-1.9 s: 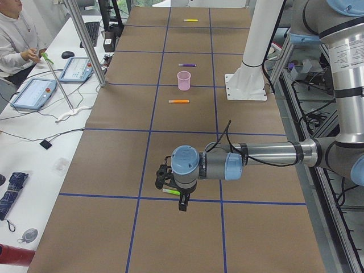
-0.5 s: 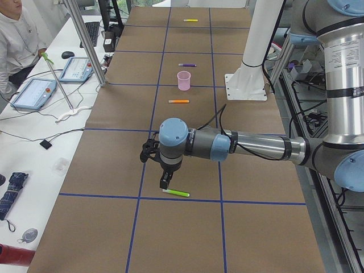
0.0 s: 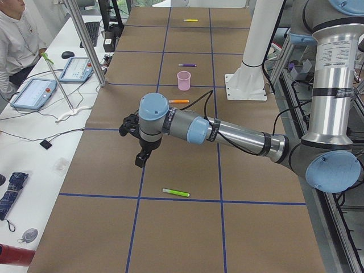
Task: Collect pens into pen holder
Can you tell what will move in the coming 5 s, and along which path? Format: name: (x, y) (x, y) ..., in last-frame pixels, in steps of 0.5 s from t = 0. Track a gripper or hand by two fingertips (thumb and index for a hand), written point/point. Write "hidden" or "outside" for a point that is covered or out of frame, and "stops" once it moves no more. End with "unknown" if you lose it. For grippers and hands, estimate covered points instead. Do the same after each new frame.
yellow pen: (191, 20) (191, 20) (191, 20) (191, 20) (191, 20) (191, 20) (191, 20) (191, 20) (187, 19) (183, 17) (177, 22)
robot's left gripper: (143, 165)/(154, 148) (140, 161)/(152, 145) (140, 160)/(152, 144) (140, 160)/(152, 143) (139, 159)/(152, 143) (139, 159)/(151, 143) (139, 159)/(152, 143) (139, 159)/(152, 143) (139, 159)/(152, 143) (139, 159)/(151, 143) (137, 156)/(150, 141)
robot's right gripper: (184, 2)/outside (184, 9)/(183, 5) (185, 17)/(185, 12) (186, 20)/(185, 15) (186, 22)/(186, 18) (187, 22)/(187, 19) (187, 23)/(187, 20) (188, 23)/(187, 20) (187, 22)/(187, 21) (183, 21)/(183, 20) (170, 15)/(169, 15)

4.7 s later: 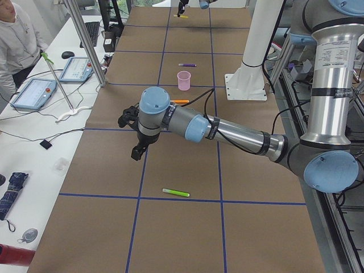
yellow pen: (181, 16) (175, 26) (168, 36) (166, 46) (173, 58) (181, 71) (184, 77) stops
robot's left gripper: (138, 158)/(151, 142) (137, 156)/(150, 141) (137, 157)/(150, 142) (137, 158)/(150, 142) (138, 160)/(150, 144) (138, 162)/(151, 146) (139, 162)/(152, 146) (141, 167)/(153, 151) (146, 186)/(155, 168) (153, 198)/(160, 181) (162, 201)/(167, 185)
robot's right gripper: (178, 18)/(178, 18) (166, 16)/(165, 15) (160, 28)/(159, 27) (164, 49)/(163, 49) (172, 63)/(171, 62) (178, 70)/(177, 68) (179, 69)/(175, 65) (167, 60)/(166, 55) (158, 38)/(158, 33) (157, 17)/(156, 13) (159, 15)/(157, 10)

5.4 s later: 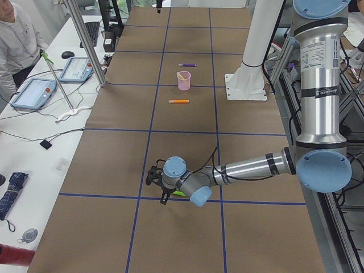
green pen: (176, 193) (176, 193) (176, 193) (176, 193) (176, 193) (175, 193) (171, 184) (159, 154) (150, 130) hidden hidden
robot's left gripper: (164, 200)/(169, 187) (165, 198)/(170, 188) (166, 195)/(170, 187) (167, 194)/(170, 188) (167, 195)/(170, 189) (167, 195)/(170, 189) (167, 191)/(168, 188) (153, 158)/(155, 156) (143, 117)/(146, 116) (157, 83)/(160, 82) (177, 60)/(180, 59)

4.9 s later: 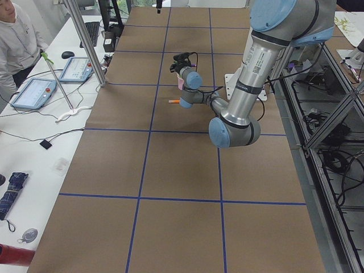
robot's left gripper: (174, 64)/(176, 63) (179, 59)/(181, 58) (177, 59)/(180, 58) (171, 62)/(183, 57) (161, 69)/(173, 65) (148, 80)/(160, 73) (134, 98)/(145, 86) (126, 120)/(138, 108) (125, 124)/(138, 112) (127, 123)/(141, 112) (128, 123)/(142, 112)
robot's right gripper: (158, 15)/(157, 10) (158, 15)/(157, 10) (158, 15)/(157, 10) (158, 15)/(157, 10) (158, 15)/(158, 10) (159, 18)/(159, 14) (161, 28)/(163, 24) (169, 43)/(171, 38) (177, 59)/(179, 52) (181, 65)/(181, 59) (183, 67)/(183, 63)

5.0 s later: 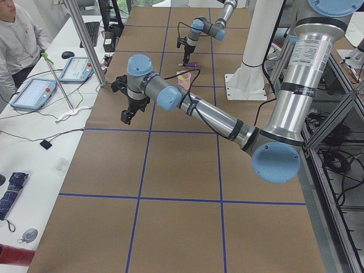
purple pen: (187, 65) (187, 65) (187, 65) (187, 65) (174, 56) (174, 59) (175, 62) (177, 67) (180, 72) (183, 77) (183, 78)
robot's right gripper: (183, 67)/(183, 63) (184, 68)/(184, 65) (185, 68)/(185, 66) (184, 67)/(184, 65) (172, 58)/(173, 57) (169, 55)/(169, 54) (173, 62)/(173, 61) (173, 66)/(173, 65) (175, 68)/(175, 67) (178, 70)/(178, 65) (175, 67)/(175, 61)

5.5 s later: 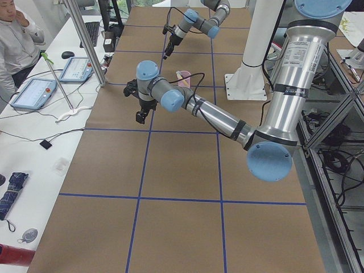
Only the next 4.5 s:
orange pen: hidden hidden (179, 101) (179, 101) (179, 101) (179, 101) (179, 101) (179, 101) (175, 89) (173, 74)
human hand on the right: (16, 18)/(15, 11) (18, 19)/(16, 13) (19, 20)/(17, 15) (20, 20)/(18, 15) (21, 20)/(19, 15) (23, 22)/(21, 17) (31, 31)/(30, 28) (34, 37)/(33, 39) (23, 24)/(23, 20) (23, 20)/(23, 14)
robot's left gripper: (143, 123)/(153, 111) (157, 114)/(163, 103) (169, 108)/(171, 97) (173, 106)/(174, 97) (174, 107)/(176, 98) (177, 105)/(177, 100) (177, 104)/(178, 101) (177, 103)/(177, 101) (175, 94)/(175, 92) (170, 73)/(171, 71)
robot's right gripper: (164, 60)/(165, 54) (158, 43)/(159, 37) (156, 29)/(156, 23) (158, 20)/(156, 15) stops

